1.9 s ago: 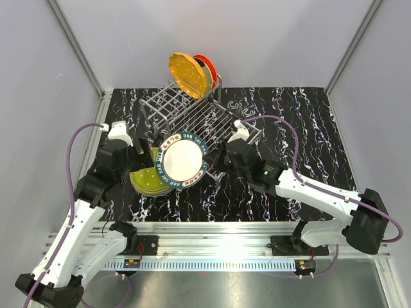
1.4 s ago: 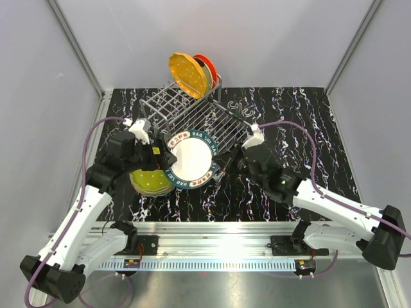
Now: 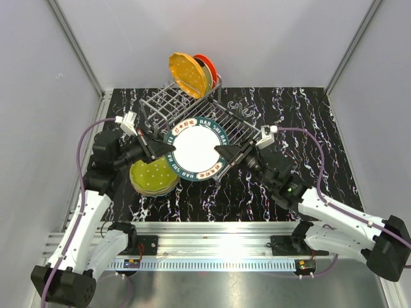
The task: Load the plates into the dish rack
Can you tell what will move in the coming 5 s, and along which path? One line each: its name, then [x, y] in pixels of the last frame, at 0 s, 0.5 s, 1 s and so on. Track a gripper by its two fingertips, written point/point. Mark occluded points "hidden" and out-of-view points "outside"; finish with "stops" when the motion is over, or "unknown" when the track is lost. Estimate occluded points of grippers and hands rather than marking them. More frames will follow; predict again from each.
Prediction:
white plate with teal lettered rim: [197, 149] [197, 149] [201, 128] [202, 103] [196, 88] [196, 83] [195, 81] [191, 84] [189, 82] [185, 82] [183, 79]
robot's left gripper: [175, 147]/[175, 147] [171, 150]/[176, 148] [161, 151]/[176, 147] [131, 150]/[154, 146] [129, 154]/[153, 151] stops
robot's right gripper: [216, 147]/[218, 147] [210, 151]/[211, 151] [215, 149]/[216, 149] [217, 98]/[219, 97] [205, 85]/[206, 85] [205, 77]/[206, 76] [204, 76]/[205, 75] [199, 79]/[200, 78] [196, 77]/[199, 76] [192, 74]/[197, 70] [186, 70]/[194, 65]

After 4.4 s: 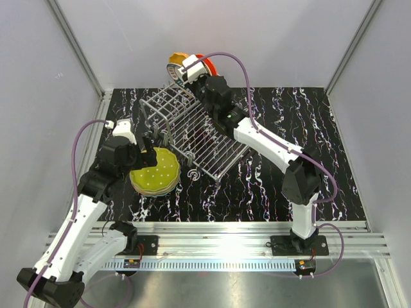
robot's left gripper: [131, 155]/[155, 152] [132, 155]/[156, 152] [132, 155]/[156, 152] [131, 155]/[155, 152] [122, 154]/[147, 150] [118, 154]/[142, 148] stops
robot's right gripper: [192, 74]/[197, 70] [187, 70]/[194, 65] [186, 68]/[194, 63] [190, 74]/[200, 68] [204, 112]/[208, 110] [181, 167]/[186, 165] [175, 170]/[182, 169] [177, 169]/[185, 168] [176, 169]/[180, 169] [178, 167]/[179, 167] [178, 159]/[178, 159]

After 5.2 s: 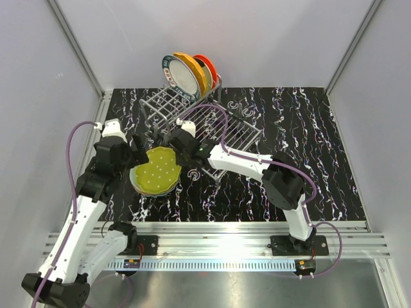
lime green polka-dot plate: [158, 170] [162, 170] [164, 170] [165, 171] [166, 171] [166, 171] [166, 171] [163, 171] [159, 172] stops
robot's left gripper: [119, 156]/[144, 150] [132, 155]/[147, 150] [144, 172]/[148, 170] [146, 180]/[147, 179] [147, 178]/[148, 178] [148, 178]/[148, 178] [148, 177]/[148, 177] [149, 176]/[149, 176] [150, 174]/[150, 174] [151, 173]/[153, 172] [141, 177]/[156, 167]
robot's right gripper: [179, 160]/[179, 160] [183, 159]/[183, 159] [185, 160]/[185, 160] [187, 162]/[187, 162] [186, 164]/[188, 164] [182, 165]/[189, 165] [182, 167]/[189, 167] [179, 168]/[186, 169] [174, 170]/[182, 171] [176, 173]/[178, 173] [177, 171]/[179, 171]

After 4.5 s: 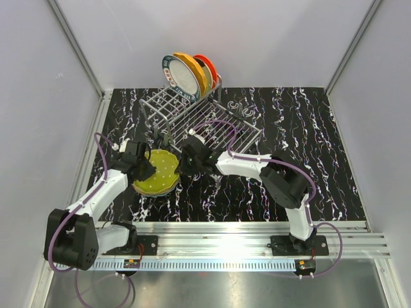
lime green polka-dot plate: [157, 172] [160, 171] [163, 170] [166, 170] [168, 169] [169, 169] [168, 168] [166, 168] [164, 168] stops
robot's left gripper: [151, 173]/[154, 172] [141, 177]/[156, 167] [139, 179]/[151, 170] [140, 178]/[149, 172] [147, 177]/[147, 177] [147, 177]/[148, 176] [147, 176]/[148, 176] [147, 176]/[148, 176] [144, 179]/[152, 173] [133, 168]/[148, 157] [118, 155]/[138, 145]
robot's right gripper: [176, 173]/[178, 173] [178, 170]/[179, 171] [185, 166]/[186, 166] [186, 167]/[188, 167] [188, 167]/[190, 167] [183, 165]/[190, 167] [179, 169]/[188, 171] [178, 170]/[184, 172] [177, 168]/[182, 170] [174, 169]/[177, 170] [174, 168]/[177, 169]

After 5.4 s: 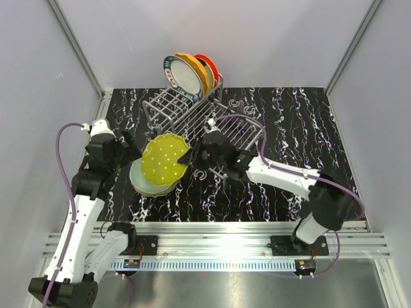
lime green polka-dot plate: [165, 160] [189, 159] [195, 137] [200, 115] [197, 104] [193, 94] [190, 86] [186, 86] stops
robot's right gripper: [179, 161]/[182, 162] [204, 160]/[208, 161] [221, 142]/[226, 142] [216, 115]/[220, 113] [210, 101]/[215, 99] [206, 95]/[210, 92] [201, 86]/[205, 83] [196, 86]/[201, 82] [195, 83]/[199, 80] [195, 84]/[199, 81] [192, 83]/[196, 80]

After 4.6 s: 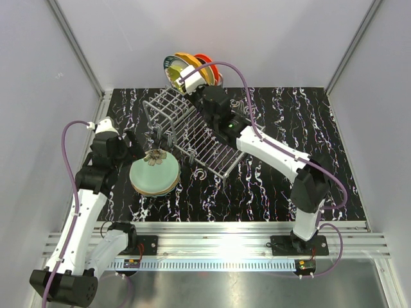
robot's right gripper: [194, 85]/[198, 82] [191, 82]/[196, 78] [187, 74]/[195, 69] [184, 78]/[193, 72] [201, 86]/[212, 81] [209, 140]/[217, 138] [190, 168]/[195, 166] [176, 171]/[181, 170] [175, 171]/[181, 170] [171, 171]/[179, 170] [175, 170]/[179, 170]

